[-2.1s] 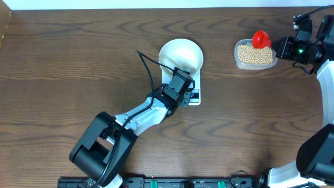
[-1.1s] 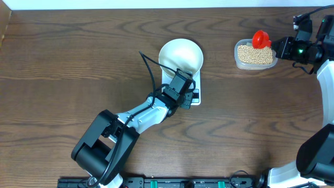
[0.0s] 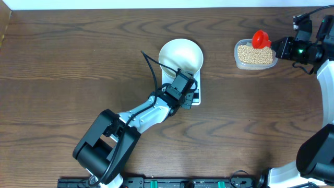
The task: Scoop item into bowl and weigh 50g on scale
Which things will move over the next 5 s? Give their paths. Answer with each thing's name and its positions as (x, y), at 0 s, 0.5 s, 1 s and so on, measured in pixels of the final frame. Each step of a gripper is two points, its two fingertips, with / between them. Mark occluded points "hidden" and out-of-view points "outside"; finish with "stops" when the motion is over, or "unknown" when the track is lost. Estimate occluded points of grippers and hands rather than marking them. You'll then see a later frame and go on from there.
red measuring scoop: (262, 40) (262, 40) (262, 41) (262, 41) (262, 41) (261, 41) (261, 41) (261, 41) (261, 41) (261, 40) (268, 27)
robot's left gripper: (183, 94)/(184, 95) (184, 94)/(185, 94) (183, 95)/(184, 95) (182, 95)/(183, 95) (182, 95)/(183, 95) (182, 95)/(183, 95) (182, 96)/(183, 96) (182, 95)/(183, 95) (179, 99)/(179, 99) (153, 74)/(154, 74) (78, 62)/(78, 62)
robot's right gripper: (272, 44)/(272, 44) (272, 44)/(272, 44) (272, 44)/(272, 44) (271, 45)/(271, 45) (271, 45)/(271, 45) (271, 45)/(271, 45) (271, 45)/(271, 45) (271, 45)/(271, 45) (271, 45)/(271, 45) (271, 44)/(271, 44) (277, 33)/(277, 33)

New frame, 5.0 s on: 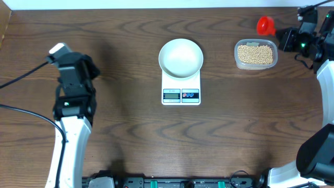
red measuring scoop: (268, 27) (277, 22) (274, 30) (272, 35) (271, 37) stops
robot's left gripper: (78, 62)/(78, 62) (101, 54)/(102, 53) (166, 79)/(167, 79) (180, 95)/(180, 95) (183, 94)/(184, 94) (184, 94)/(185, 94) (186, 92)/(187, 92) (185, 93)/(185, 94) stops
robot's right gripper: (277, 33)/(277, 33) (284, 28)/(284, 28) (281, 36)/(281, 36) (280, 39)/(280, 39) (279, 41)/(279, 41) stops

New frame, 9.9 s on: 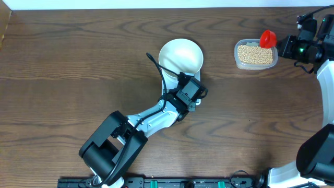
red measuring scoop: (270, 40) (270, 40) (270, 40) (270, 39) (275, 31) (292, 13) (290, 18) (273, 45) (269, 49) (270, 47) (270, 46)
robot's left gripper: (182, 96)/(183, 96) (183, 95)/(183, 95) (178, 93)/(178, 93) (133, 69)/(134, 68) (63, 61)/(64, 60) (22, 88)/(29, 63) (33, 92)/(38, 67) (56, 71)/(68, 50) (121, 69)/(144, 70) (134, 81)/(157, 89) (132, 77)/(155, 89)
robot's right gripper: (278, 44)/(278, 44) (278, 44)/(278, 44) (278, 44)/(278, 44) (278, 43)/(278, 43) (284, 29)/(284, 29) (300, 16)/(300, 16) (298, 19)/(298, 19) (279, 50)/(279, 50) stops

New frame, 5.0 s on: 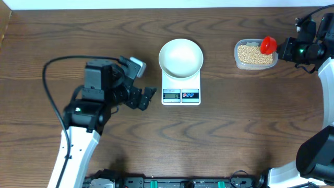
red measuring scoop: (270, 46) (269, 48) (269, 51) (268, 54) stops
robot's left gripper: (132, 77)/(155, 89) (137, 81)/(157, 98) (138, 81)/(157, 99) (138, 81)/(157, 99) (139, 57)/(159, 76) (136, 67)/(156, 85) (132, 80)/(152, 97) (133, 80)/(153, 97) (133, 76)/(153, 93) stops
robot's right gripper: (278, 48)/(278, 48) (277, 51)/(277, 51) (277, 52)/(277, 52) (276, 53)/(276, 53) (274, 59)/(274, 59) stops

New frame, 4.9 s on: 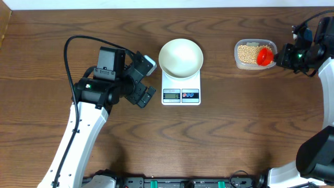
red measuring scoop: (267, 57) (265, 52) (264, 47) (271, 44) (270, 48) (270, 50) (268, 52) (266, 54) (263, 55) (259, 56) (259, 57)
robot's right gripper: (275, 57)/(275, 57) (277, 50)/(277, 50) (273, 46)/(273, 46) (274, 45)/(274, 45) (274, 48)/(274, 48) (272, 49)/(272, 49) (270, 55)/(270, 55) (269, 57)/(269, 57) (262, 57)/(262, 57) (255, 59)/(255, 59) (263, 59)/(263, 59)

